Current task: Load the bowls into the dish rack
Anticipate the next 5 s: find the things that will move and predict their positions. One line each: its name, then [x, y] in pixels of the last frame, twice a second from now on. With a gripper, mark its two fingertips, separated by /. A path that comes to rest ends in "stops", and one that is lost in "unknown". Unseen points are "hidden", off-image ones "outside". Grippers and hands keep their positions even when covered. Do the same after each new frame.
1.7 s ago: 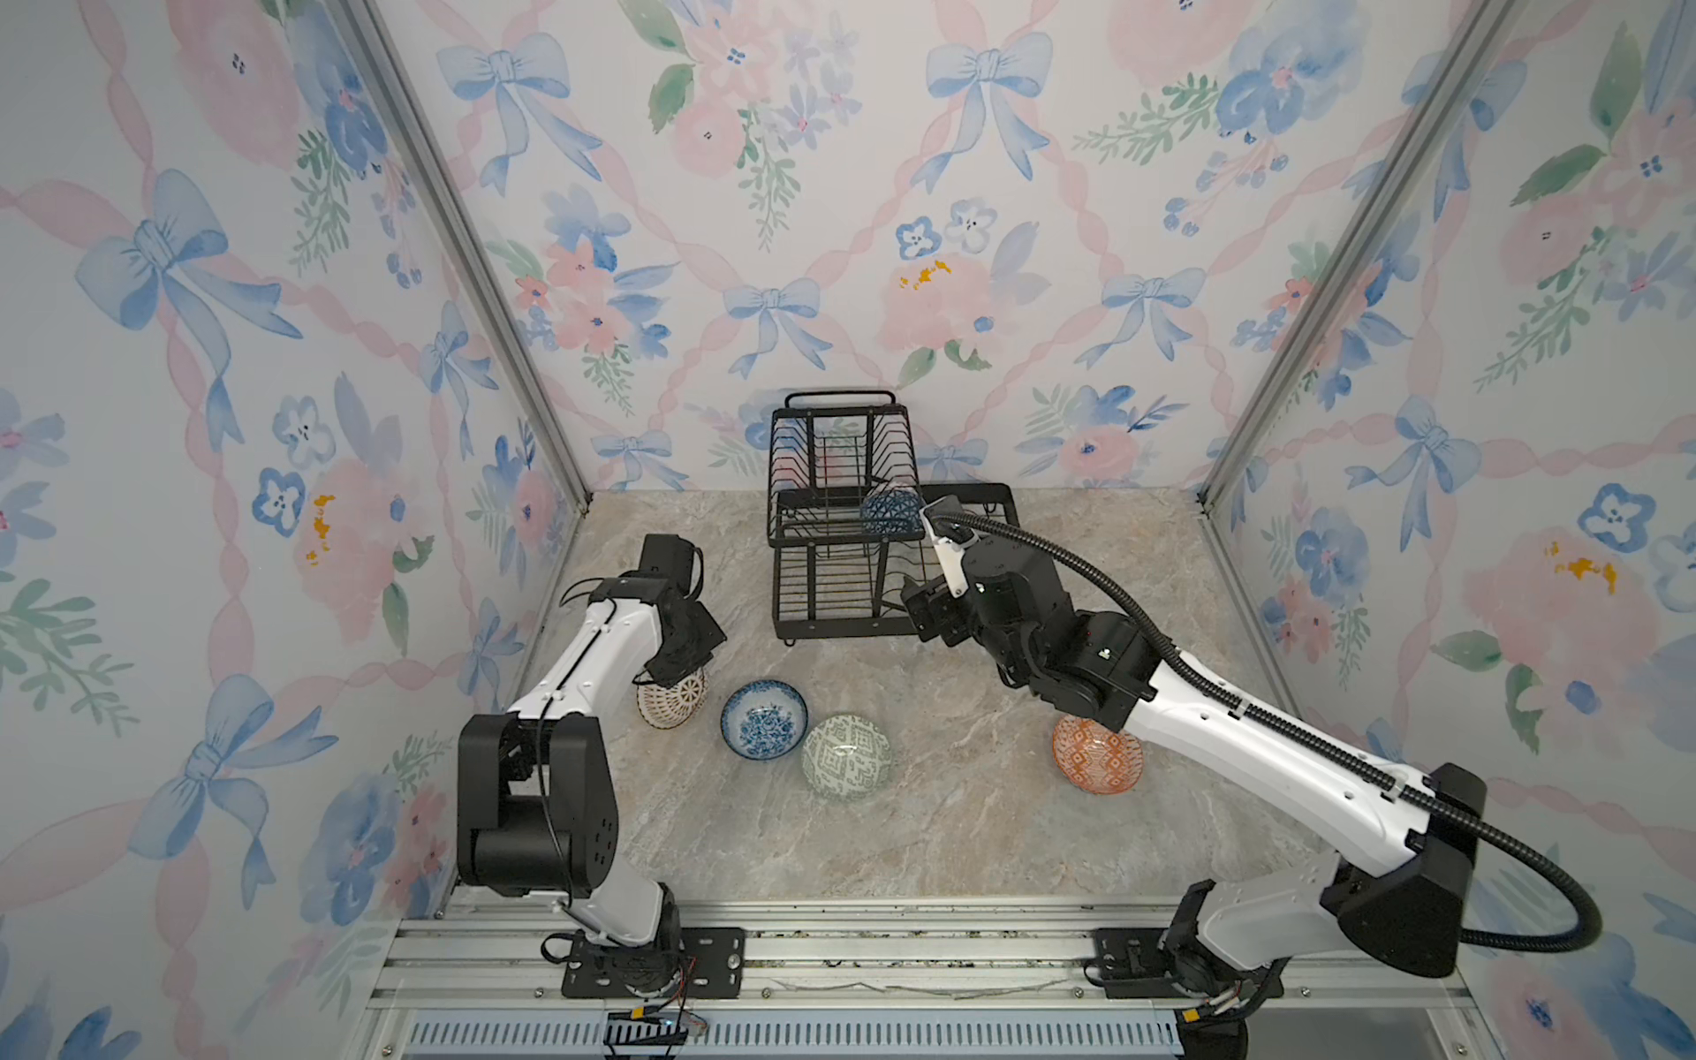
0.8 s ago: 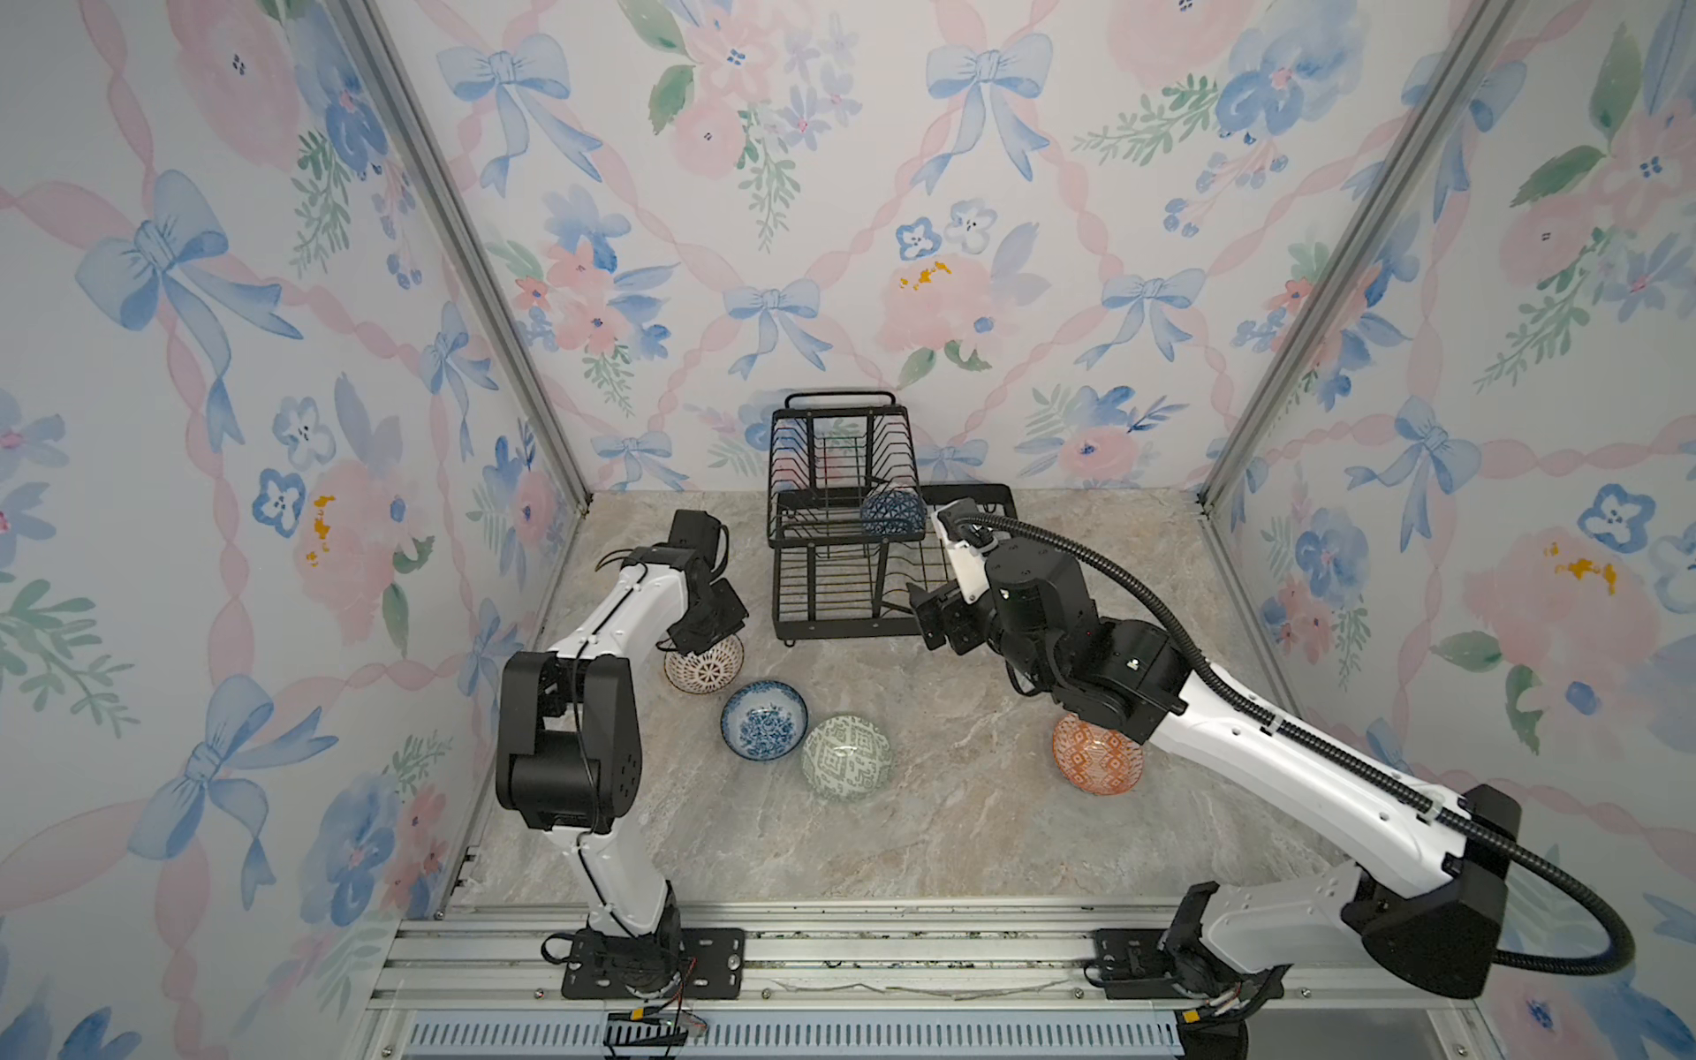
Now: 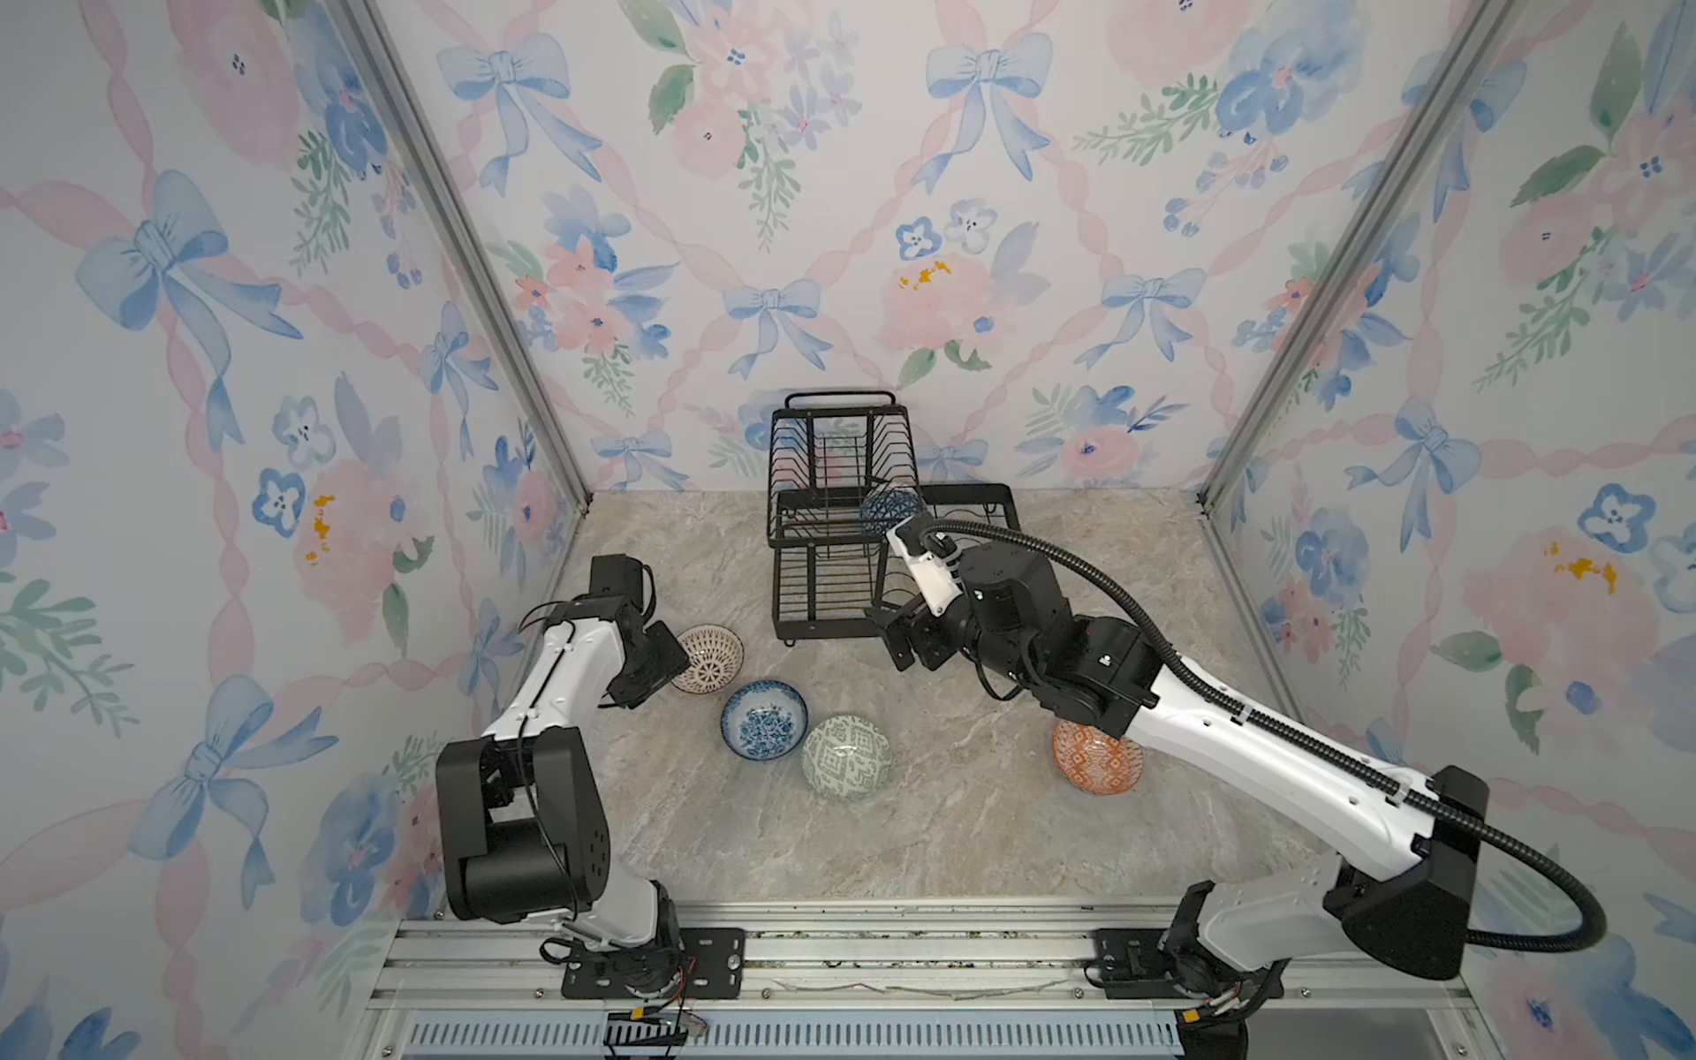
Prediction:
white bowl with brown lattice pattern: [708, 657] [709, 657] [710, 657] [712, 657] [713, 657] [713, 649] [690, 582] [681, 493] [750, 402] [827, 414] [905, 425]
robot's left gripper: [652, 686]/[678, 665] [678, 686]/[699, 671] [680, 692]/[696, 681] [678, 694]/[694, 684] [673, 682]/[688, 672] [681, 667]/[682, 666] [669, 642]/[669, 642] [629, 517]/[629, 517] [715, 406]/[715, 406] [839, 409]/[840, 409] [884, 422]/[884, 422]
robot's right gripper: [866, 613]/[926, 565] [856, 611]/[916, 563] [859, 608]/[919, 561] [859, 608]/[919, 561] [861, 606]/[922, 559] [865, 603]/[928, 559] [876, 591]/[941, 556] [875, 488]/[944, 478] [872, 370]/[917, 410] [895, 362]/[916, 421] [940, 345]/[944, 410]

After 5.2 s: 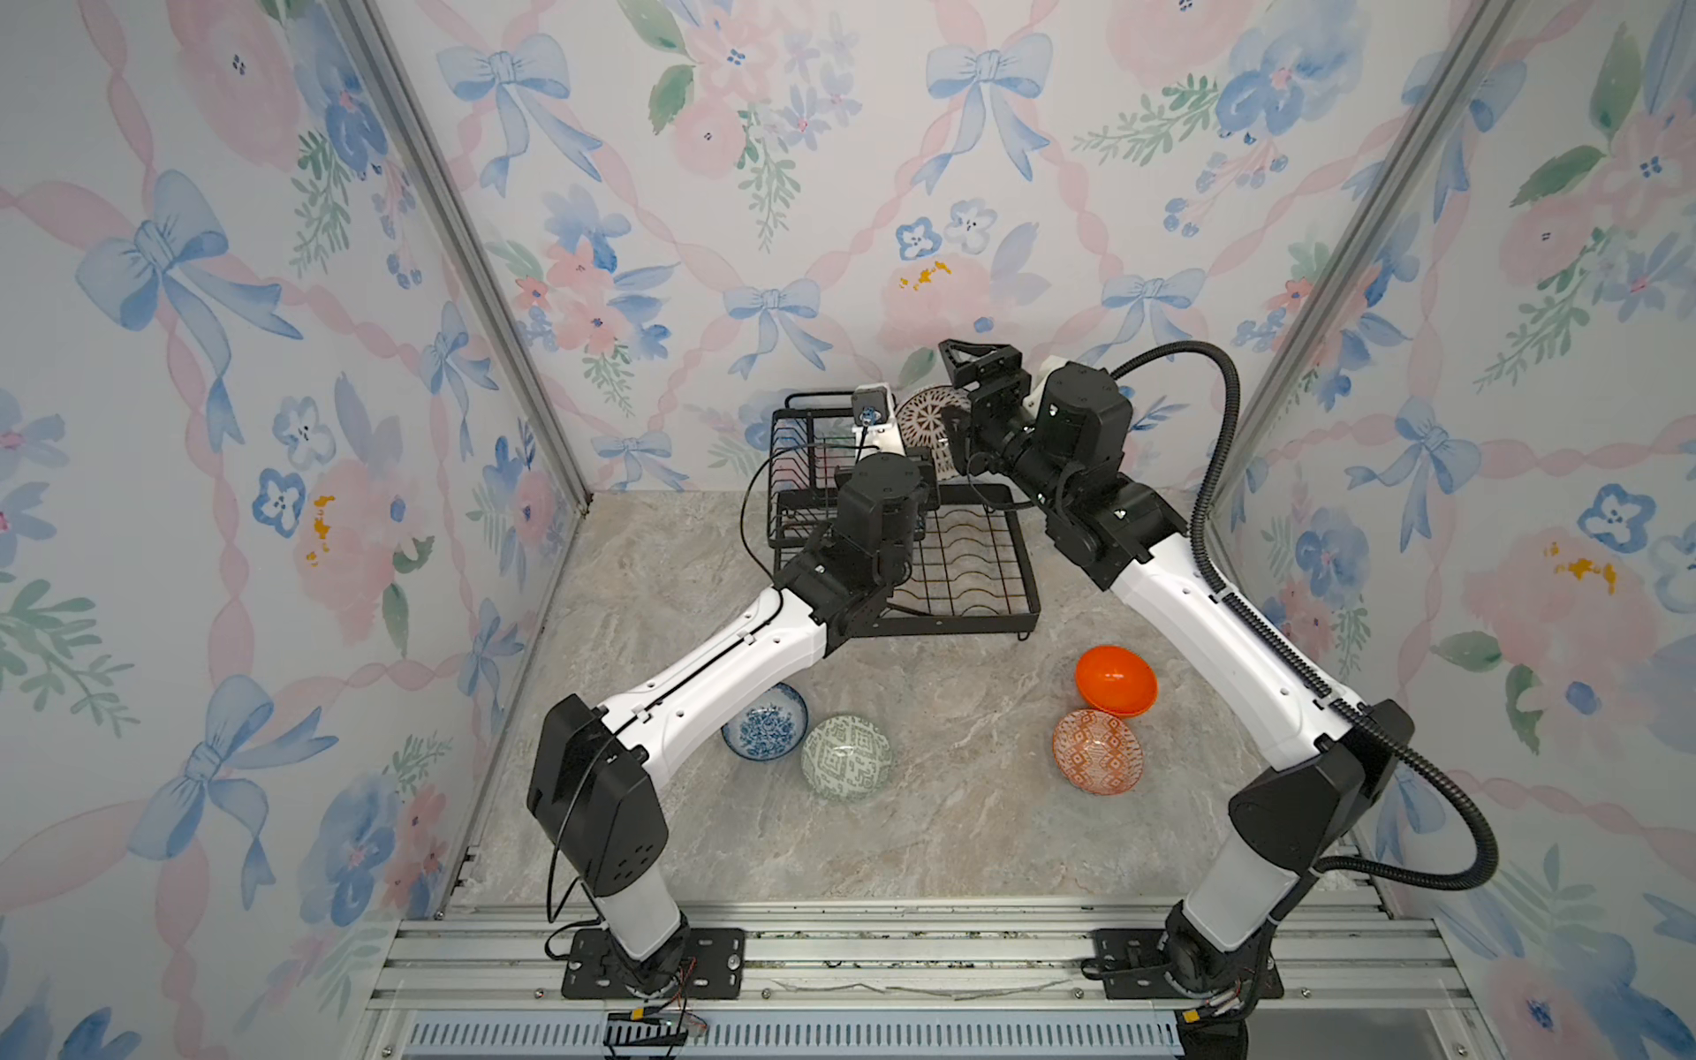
white bowl with brown lattice pattern: [936, 429] [932, 429] [930, 428] [930, 425] [930, 421] [938, 432] [980, 453] [1009, 482] [1005, 507] [980, 531] [954, 541]
robot's left gripper: [891, 430]/[891, 430] [890, 431]/[891, 431] [884, 439]/[884, 439] [885, 439]/[885, 439] [871, 447]/[902, 445] [837, 463]/[913, 455] [832, 476]/[909, 472] [827, 496]/[901, 493] [813, 484]/[881, 482] [828, 494]/[893, 502] [848, 501]/[913, 519]
robot's right gripper: [945, 343]/[946, 404] [951, 362]/[948, 393] [939, 383]/[938, 392] [940, 385]/[939, 391] [950, 383]/[950, 387] [957, 395]/[957, 398] [998, 418]/[998, 421] [1035, 438]/[1035, 441] [1022, 469]/[1022, 472] [985, 506]/[986, 508] [949, 524]/[950, 526]

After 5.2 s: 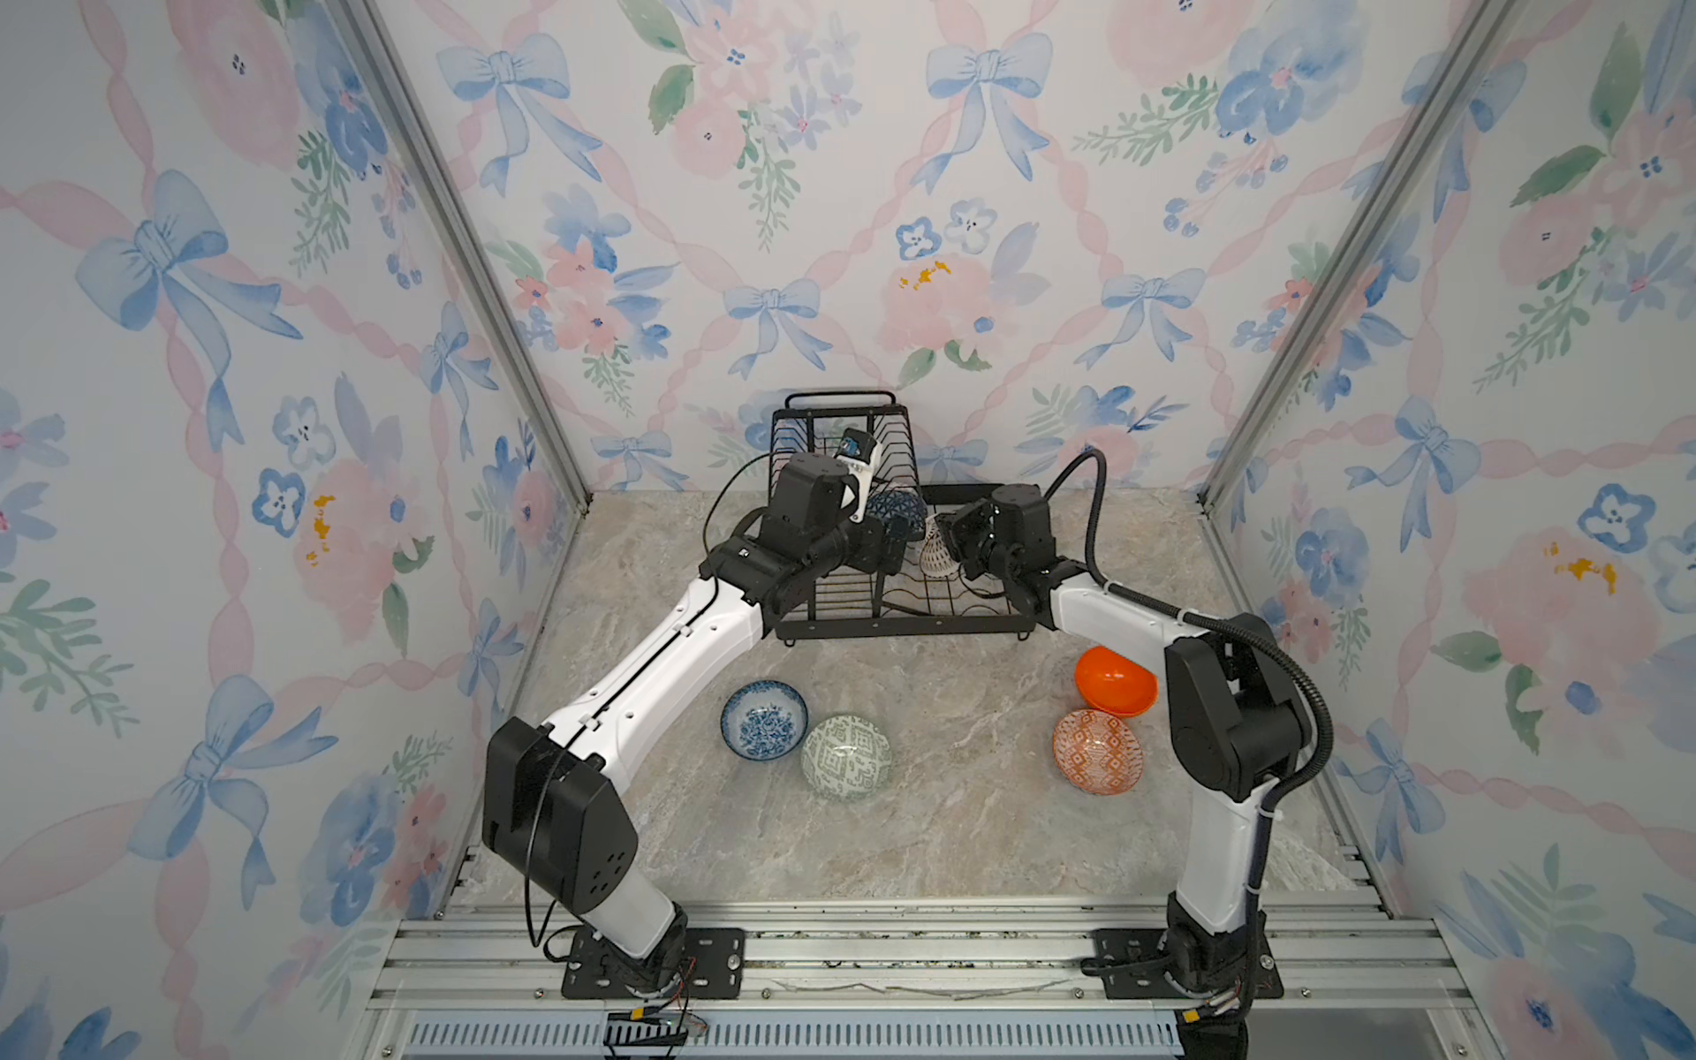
white bowl with brown lattice pattern: [943, 541] [925, 541] hidden hidden hidden hidden hidden hidden hidden hidden [898, 541]
robot's right gripper: [937, 517]/[938, 519] [913, 507]/[914, 509] [895, 505]/[896, 507] [891, 502]/[891, 504] [887, 507]/[887, 510] [891, 512]/[891, 514] [894, 516]/[893, 519] [894, 518]/[893, 524] [895, 519]/[893, 528] [907, 518]/[905, 531] [912, 521]/[911, 540]

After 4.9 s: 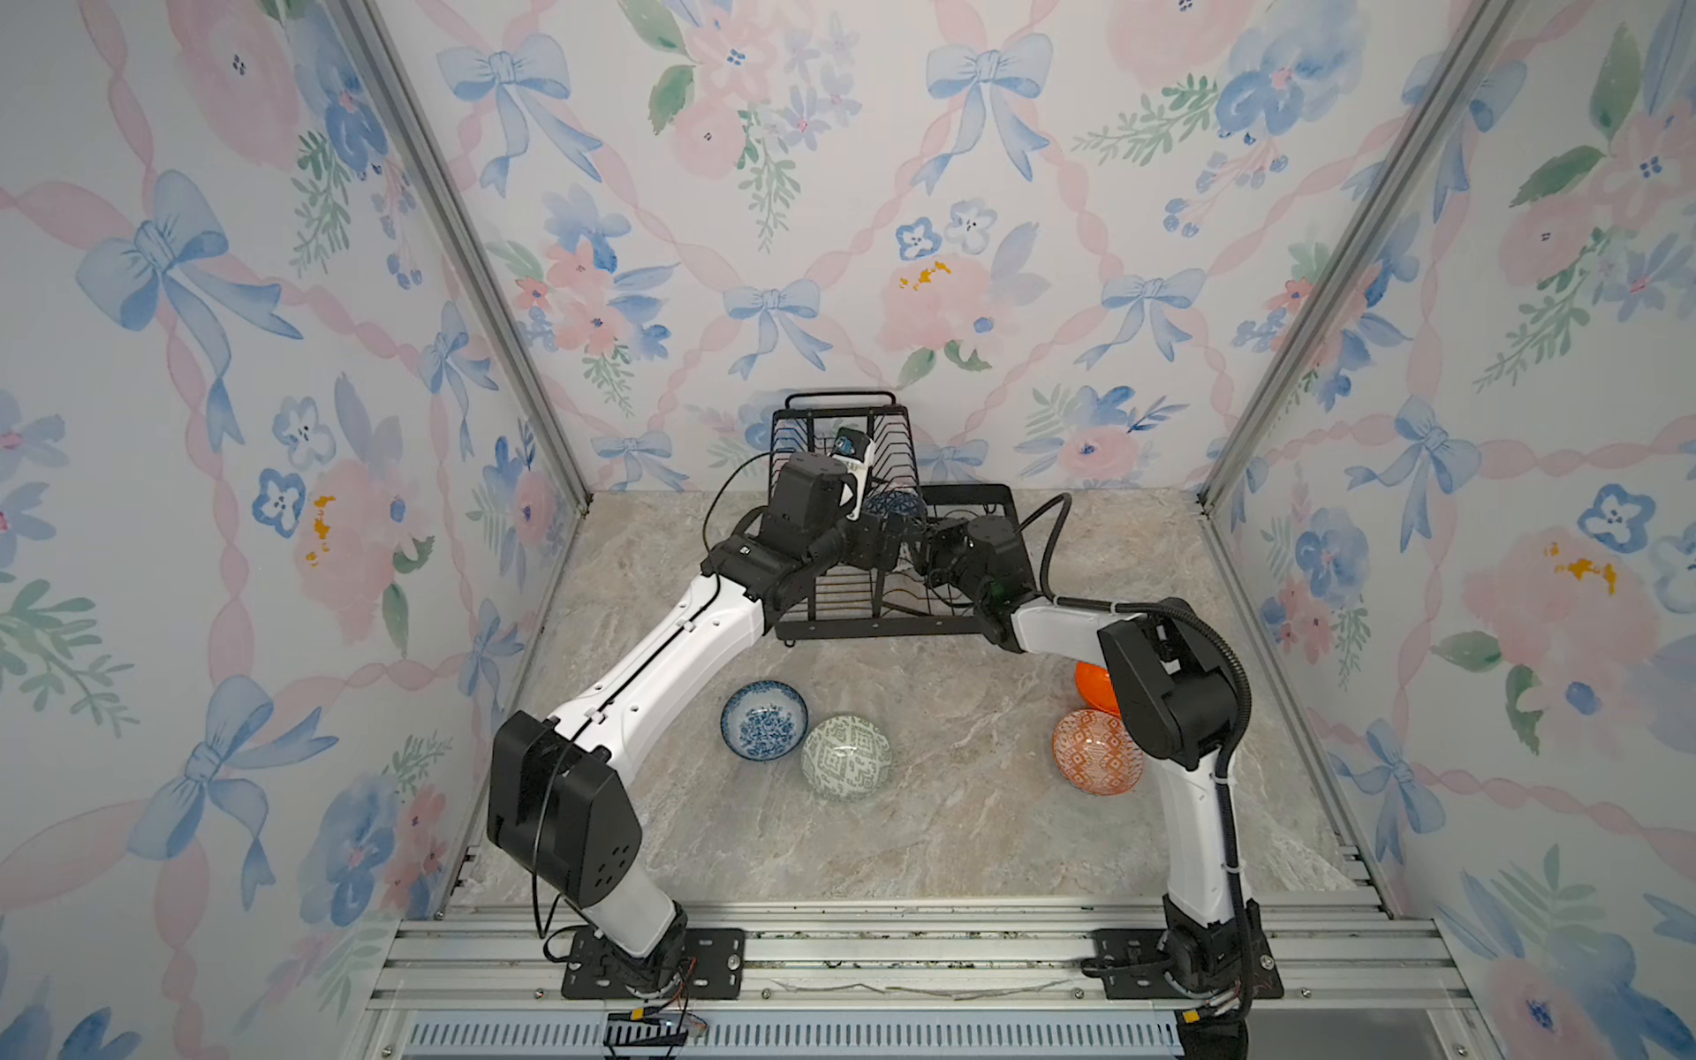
blue and white floral bowl: [763, 718] [763, 718] [763, 718] [763, 718] [763, 718] [763, 718] [765, 712] [769, 702] [762, 681] [741, 633] [729, 568]
robot's left gripper: [837, 501]/[903, 518] [793, 480]/[862, 484] [682, 529]/[742, 507] [677, 624]/[731, 595] [706, 674]/[756, 653] [723, 713]/[764, 698] [735, 715]/[757, 708] [744, 702]/[750, 700] [719, 686]/[719, 686] [703, 648]/[703, 648] [695, 584]/[695, 584]
robot's right gripper: [910, 515]/[908, 531] [922, 510]/[921, 541] [941, 494]/[945, 545] [953, 446]/[978, 489] [901, 458]/[951, 460] [835, 534]/[887, 493] [834, 553]/[885, 506] [835, 557]/[885, 510] [831, 558]/[881, 513] [837, 545]/[890, 505] [858, 517]/[915, 489]

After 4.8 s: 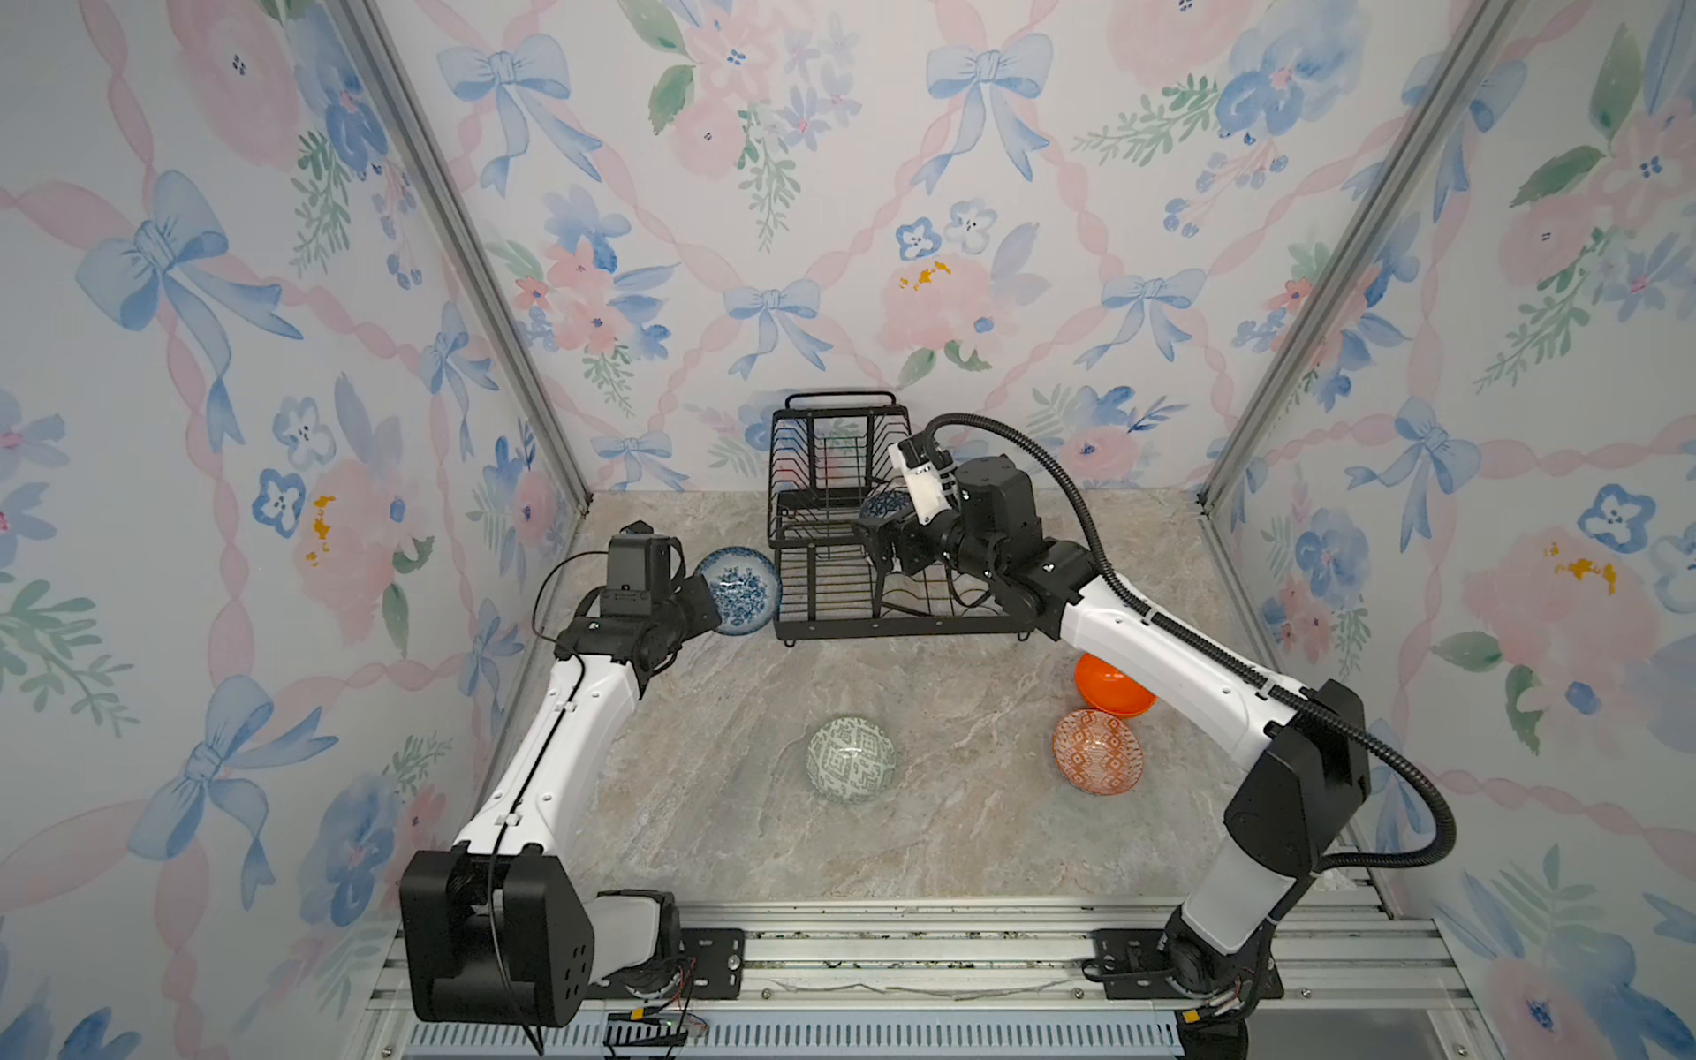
blue and white floral bowl: [734, 591] [717, 521] [726, 464] [773, 426] [818, 420] [856, 421] [864, 424] [856, 429] [859, 432] [861, 435] [881, 439]
robot's left gripper: [697, 600]/[697, 600] [674, 539]/[674, 539] [688, 472]/[688, 472] [730, 435]/[730, 435] [782, 426]/[782, 426] [812, 419]/[812, 419] [826, 421]/[826, 421] [816, 434]/[816, 434] [812, 441]/[812, 441] [816, 434]/[826, 432] [799, 435]/[829, 431]
robot's right gripper: [853, 524]/[908, 493] [865, 496]/[923, 476] [895, 437]/[951, 442] [892, 368]/[932, 400] [866, 355]/[890, 401] [861, 354]/[876, 407] [866, 351]/[876, 395] [860, 371]/[865, 393] [848, 381]/[850, 389] [864, 396]/[865, 400] [885, 391]/[886, 394]

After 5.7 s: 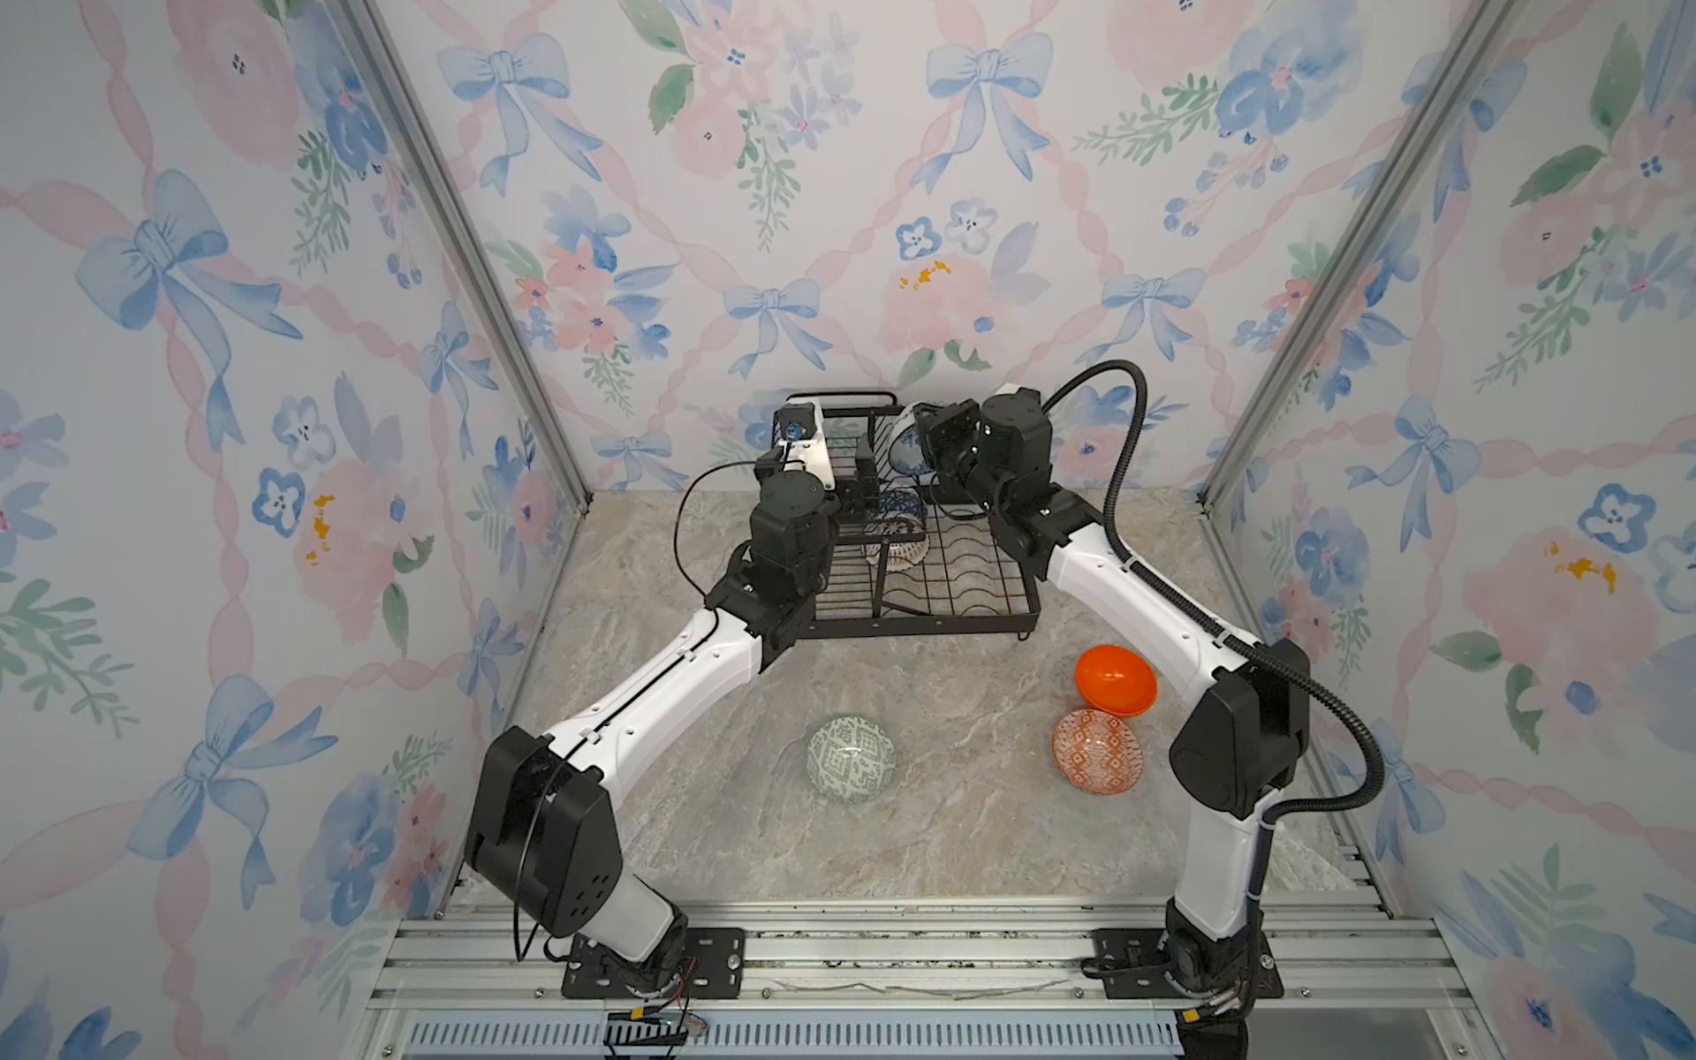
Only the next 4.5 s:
blue and white floral bowl: [909, 445] [966, 468] [972, 517] [960, 528] [945, 547] [928, 557] [912, 565] stops
robot's left gripper: [793, 441]/[860, 436] [817, 438]/[890, 441] [840, 462]/[910, 474] [852, 473]/[920, 484] [848, 484]/[916, 495] [847, 487]/[915, 498] [840, 485]/[909, 496] [836, 489]/[904, 500] [827, 506]/[895, 516] [827, 506]/[894, 516]
robot's right gripper: [919, 405]/[920, 408] [980, 431]/[981, 434] [977, 484]/[978, 486] [962, 494]/[963, 496] [942, 517]/[943, 519] [928, 529]/[929, 531] [910, 542]/[911, 544] [895, 530]/[896, 532] stops

